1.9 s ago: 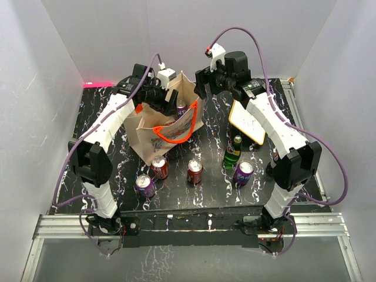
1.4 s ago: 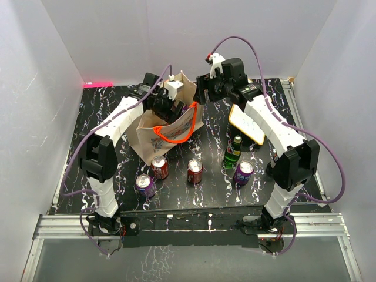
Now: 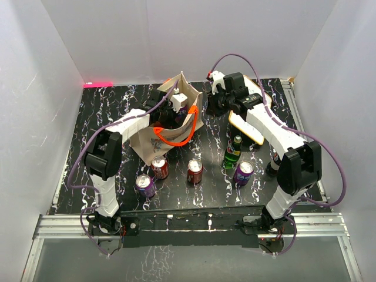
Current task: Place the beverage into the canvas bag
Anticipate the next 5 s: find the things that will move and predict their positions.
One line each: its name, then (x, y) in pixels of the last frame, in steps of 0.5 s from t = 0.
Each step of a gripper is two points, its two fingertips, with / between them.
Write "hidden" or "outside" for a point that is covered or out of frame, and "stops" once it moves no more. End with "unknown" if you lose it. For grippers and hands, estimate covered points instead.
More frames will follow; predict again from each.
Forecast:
red cola can: (163, 129) (161, 131) (160, 132) (161, 133) (161, 137) (161, 139) (163, 135) (166, 133) (168, 130) (165, 123) (160, 118)
robot's left gripper: (172, 121)/(184, 132) (172, 123)/(182, 135) (171, 125)/(182, 137) (170, 126)/(180, 138) (171, 132)/(180, 143) (172, 135)/(179, 144) (171, 132)/(178, 142) (170, 126)/(176, 137) (165, 119)/(172, 130) (160, 114)/(168, 122) (157, 108)/(167, 113)
robot's right gripper: (207, 112)/(208, 112) (207, 112)/(208, 112) (206, 112)/(207, 112) (206, 112)/(207, 112) (206, 112)/(207, 112) (206, 112)/(207, 112) (204, 113)/(205, 112) (204, 112)/(205, 112) (204, 110)/(205, 110) (204, 106)/(204, 105) (191, 93)/(192, 92)

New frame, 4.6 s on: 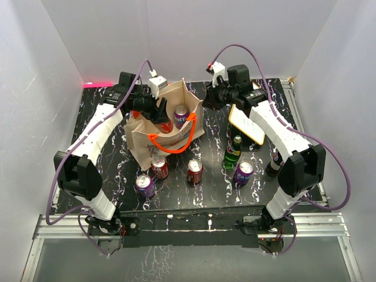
red cola can: (164, 122) (159, 116) (155, 108) (151, 104) (148, 102) (152, 103) (160, 106) (163, 106) (164, 103) (165, 100) (168, 106)
robot's left gripper: (160, 113)/(169, 120) (156, 106)/(166, 111) (148, 96)/(157, 96) (144, 91)/(151, 89) (143, 91)/(149, 87) (140, 89)/(150, 88) (136, 84)/(148, 94) (144, 97)/(154, 112) (155, 102)/(163, 119) (161, 102)/(166, 115) (165, 103)/(170, 114)
robot's right gripper: (203, 104)/(204, 104) (186, 95)/(187, 94) (165, 114)/(171, 103) (155, 120)/(162, 105) (149, 114)/(155, 102) (154, 115)/(161, 104) (164, 112)/(172, 103) (165, 107)/(173, 99) (164, 106)/(171, 99) (164, 103)/(172, 96) (164, 92)/(173, 85)

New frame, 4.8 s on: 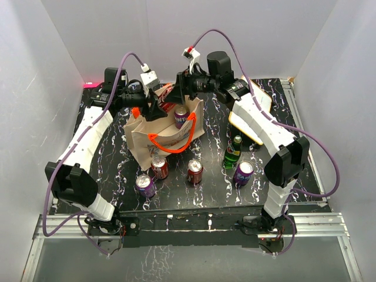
red cola can: (166, 98) (169, 114) (167, 105) (154, 80) (151, 76) (148, 74) (147, 72) (147, 74) (155, 80) (166, 86) (174, 95)
robot's left gripper: (163, 102)/(168, 114) (166, 103)/(171, 114) (162, 95)/(168, 102) (145, 75)/(150, 70) (140, 68)/(143, 60) (138, 69)/(140, 61) (139, 72)/(140, 62) (139, 73)/(140, 63) (136, 78)/(141, 66) (133, 86)/(143, 79) (131, 96)/(147, 100)
robot's right gripper: (164, 99)/(173, 93) (168, 90)/(177, 83) (174, 93)/(183, 87) (171, 91)/(180, 83) (152, 100)/(160, 91) (146, 83)/(155, 72) (147, 80)/(154, 71) (147, 80)/(154, 71) (152, 79)/(160, 71) (165, 80)/(173, 73) (171, 94)/(179, 83)

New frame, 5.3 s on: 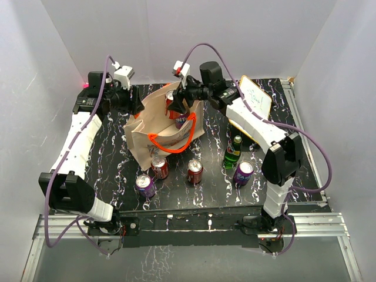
red cola can: (173, 105) (166, 114) (168, 116) (170, 119) (171, 120) (172, 121) (173, 123) stops
robot's left gripper: (134, 104)/(144, 107) (142, 110)/(144, 110) (143, 109)/(145, 109) (144, 108)/(146, 109) (145, 109)/(147, 109) (146, 108)/(147, 109) (146, 108)/(147, 109) (146, 108)/(148, 108) (147, 108)/(148, 108) stops
robot's right gripper: (167, 107)/(173, 94) (160, 124)/(164, 112) (158, 120)/(162, 108) (164, 121)/(169, 109) (165, 123)/(170, 111) (165, 124)/(170, 112) (165, 124)/(170, 111) (164, 122)/(171, 108) (160, 118)/(167, 103) (166, 95)/(177, 77) (222, 112)/(239, 101)

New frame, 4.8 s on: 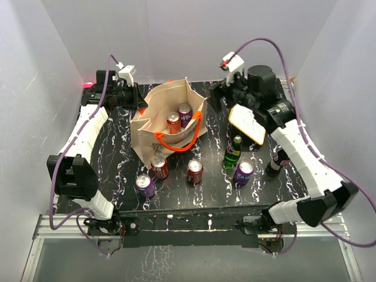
green glass bottle: (233, 153) (233, 153) (233, 143) (233, 116) (234, 90) (200, 89) (182, 105) (182, 116) (185, 121) (186, 123) (189, 123)
robot's right gripper: (206, 99)/(223, 86) (232, 138)/(248, 129) (229, 143)/(239, 137) (232, 138)/(237, 136) (230, 75)/(237, 71) (188, 70)/(194, 65) (173, 90)/(178, 86) (175, 104)/(179, 100) (182, 115)/(186, 110) (183, 117)/(187, 113) (188, 112)/(192, 108)

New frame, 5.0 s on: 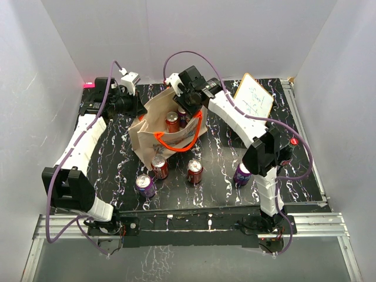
red cola can: (195, 172) (195, 172) (195, 172) (195, 172) (195, 172) (195, 172) (195, 172) (195, 172) (195, 172) (184, 154) (161, 113)
robot's right gripper: (188, 112)/(192, 107) (189, 115)/(193, 110) (187, 116)/(191, 111) (177, 117)/(189, 104) (181, 107)/(195, 91) (201, 155)/(210, 138) (197, 175)/(202, 156) (190, 176)/(194, 159) (190, 175)/(194, 162) (177, 156)/(181, 142) (159, 113)/(168, 97)

